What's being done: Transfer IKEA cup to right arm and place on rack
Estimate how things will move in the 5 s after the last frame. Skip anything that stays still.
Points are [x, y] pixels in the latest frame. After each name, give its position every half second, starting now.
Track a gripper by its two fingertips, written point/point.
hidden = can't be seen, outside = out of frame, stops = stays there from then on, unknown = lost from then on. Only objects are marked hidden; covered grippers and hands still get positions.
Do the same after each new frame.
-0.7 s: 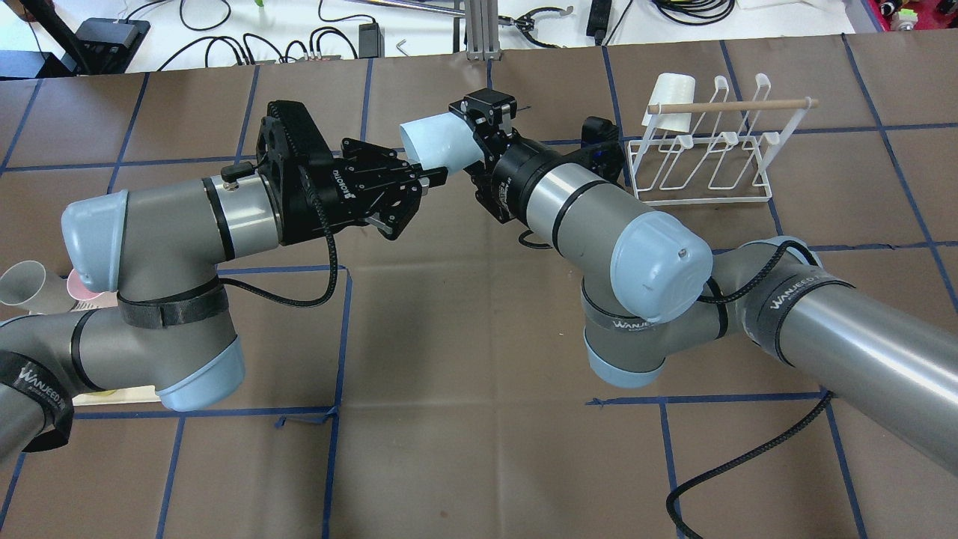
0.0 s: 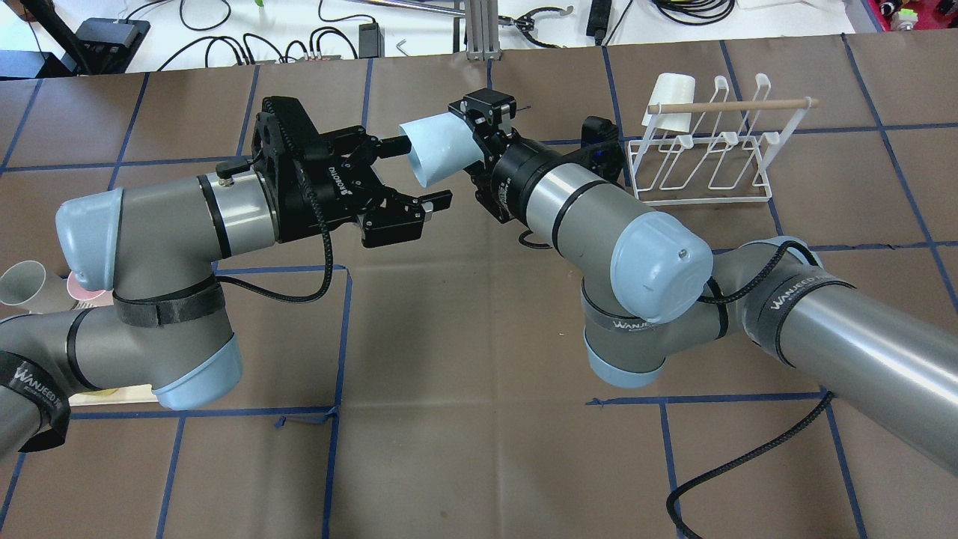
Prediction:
light blue cup: [442, 147] [483, 123] [576, 77] [685, 49] [765, 40] [787, 33] [782, 40] [775, 52] [766, 71] [756, 91] [751, 100]
robot's left gripper: [414, 145]/[450, 194] [351, 128]/[391, 170] [267, 123]/[314, 151] [224, 125]/[274, 140] [217, 132]/[277, 138] [189, 177]/[264, 174] [201, 203]/[279, 196] [212, 207]/[288, 202] stops
robot's right gripper: [456, 107]/[462, 154] [492, 83]/[502, 127] [585, 32]/[603, 72] outside/[727, 26] outside/[813, 3] outside [771, 8]/[812, 10] [761, 24]/[801, 25] [753, 38]/[795, 40] [754, 28]/[810, 31] outside/[826, 3]

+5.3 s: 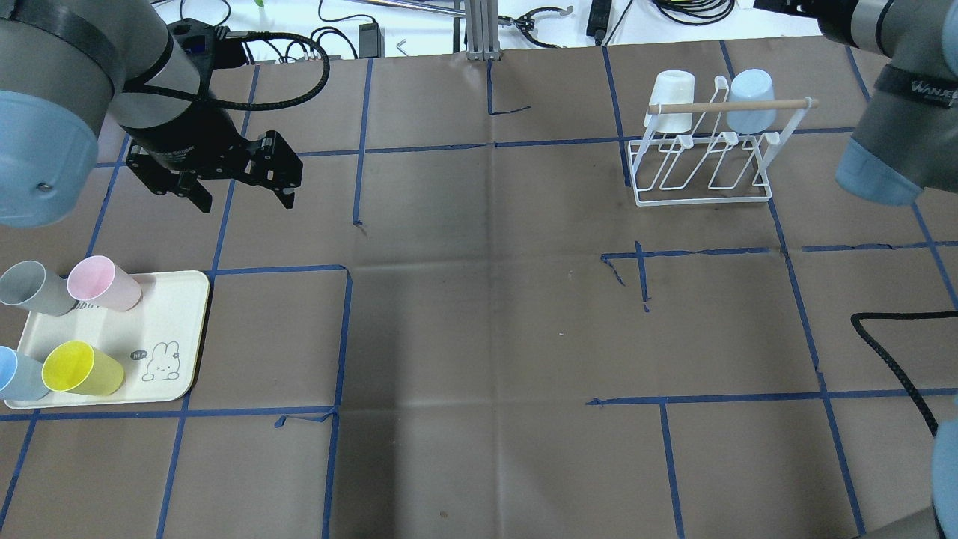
robot's right gripper: outside [709, 9]/[772, 15] [670, 46]/[736, 54] [661, 101]/[731, 110] [673, 122]/[751, 129] [626, 146]/[706, 145] [632, 177]/[716, 175] [638, 184]/[721, 183] stops

